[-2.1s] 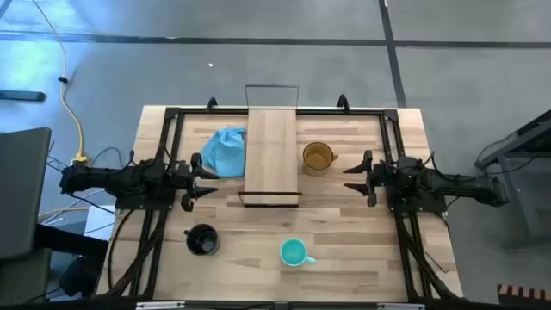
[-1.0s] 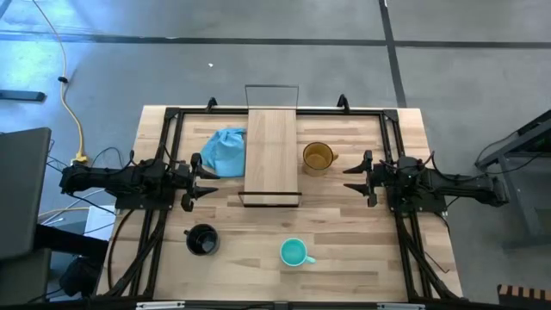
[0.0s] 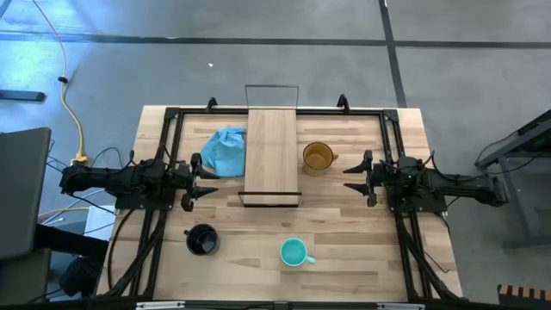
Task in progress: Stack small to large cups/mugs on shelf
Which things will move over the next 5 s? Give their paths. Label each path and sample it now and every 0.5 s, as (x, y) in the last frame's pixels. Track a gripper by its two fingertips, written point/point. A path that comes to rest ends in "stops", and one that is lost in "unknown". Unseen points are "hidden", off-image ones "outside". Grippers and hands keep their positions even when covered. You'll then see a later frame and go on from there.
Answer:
robot's left gripper: (220, 179)/(218, 189) (220, 181)/(217, 189) (220, 180)/(217, 188) (220, 181)/(217, 188) (220, 181)/(218, 187) (220, 182)/(217, 187) (217, 188)/(213, 190) (213, 189)/(206, 192) (218, 183)/(214, 188) (219, 185)/(215, 189) (221, 180)/(219, 186)
robot's right gripper: (343, 184)/(342, 173) (343, 184)/(342, 173) (343, 180)/(343, 169) (343, 179)/(343, 168) (346, 173)/(344, 165) stops

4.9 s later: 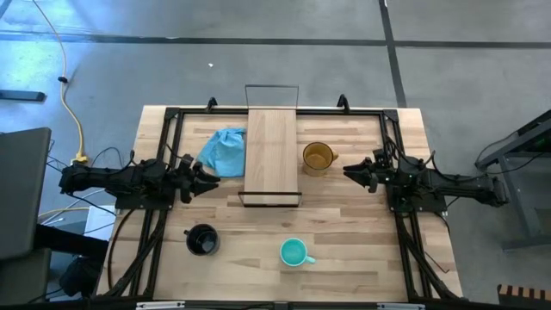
robot's left gripper: (221, 181)/(219, 186) (221, 178)/(219, 184) (221, 178)/(219, 184) (221, 174)/(220, 180) (221, 174)/(220, 180) (221, 174)/(220, 180) (221, 174)/(220, 180) (217, 176)/(212, 183) (207, 170)/(202, 179) (210, 168)/(205, 178) (221, 172)/(215, 183)
robot's right gripper: (343, 172)/(343, 168) (343, 173)/(343, 168) (343, 170)/(343, 165) (343, 170)/(343, 165) (343, 170)/(343, 165) (343, 170)/(343, 165) (343, 169)/(343, 165) (348, 165)/(347, 159) (357, 163)/(354, 155) stops

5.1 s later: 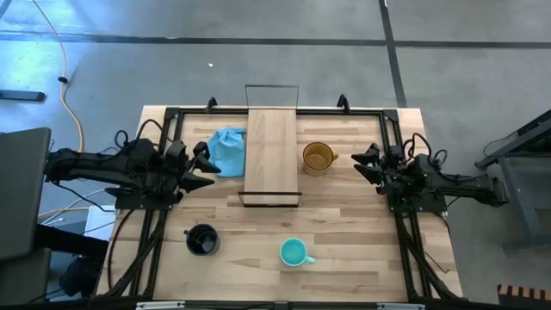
robot's left gripper: (222, 171)/(216, 181) (238, 206)/(231, 215) (255, 245)/(246, 254) (290, 253)/(286, 265) (286, 248)/(289, 258) (282, 246)/(289, 253) (277, 241)/(285, 247) (278, 243)/(286, 249) (281, 248)/(289, 254) (281, 244)/(288, 250) (283, 247)/(284, 247)
robot's right gripper: (354, 165)/(351, 157) (353, 165)/(350, 157) (349, 168)/(346, 162) (347, 180)/(343, 173) (348, 181)/(344, 174) stops

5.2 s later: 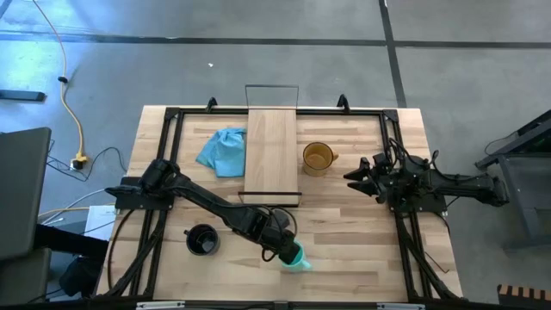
teal mug: (293, 256) (294, 235) (294, 214) (286, 176) (278, 138) (271, 108) (274, 113) (278, 114) (275, 108) stops
robot's left gripper: (283, 246)/(283, 246) (283, 247)/(284, 247) (280, 201)/(280, 201) (280, 151)/(280, 151) (268, 116)/(268, 116) (258, 99)/(258, 99) (261, 107)/(261, 107) (265, 110)/(265, 110) (262, 104)/(262, 104) stops

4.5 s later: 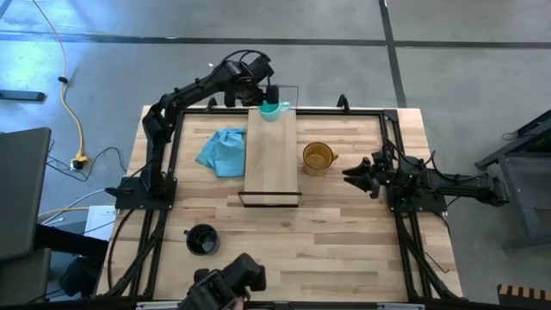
teal mug: (271, 108) (272, 110) (273, 114) (273, 115) (273, 116) stops
robot's left gripper: (258, 104)/(258, 104) (259, 104)/(259, 104) (261, 109)/(261, 109) (261, 111)/(261, 111) stops

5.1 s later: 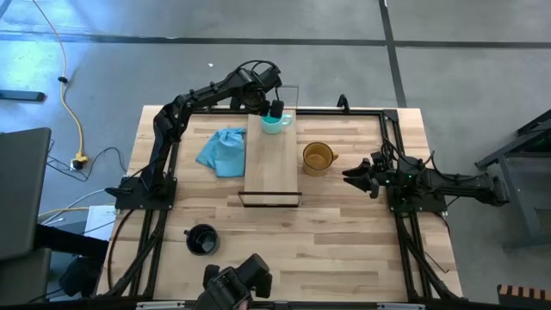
robot's left gripper: (260, 114)/(262, 114) (261, 113)/(262, 114) (263, 113)/(265, 113) (261, 114)/(262, 114) (262, 113)/(263, 113) (261, 113)/(264, 114) (262, 107)/(268, 109) (252, 110)/(258, 113) (254, 127)/(258, 133) (247, 177)/(249, 185) (219, 221)/(224, 229)

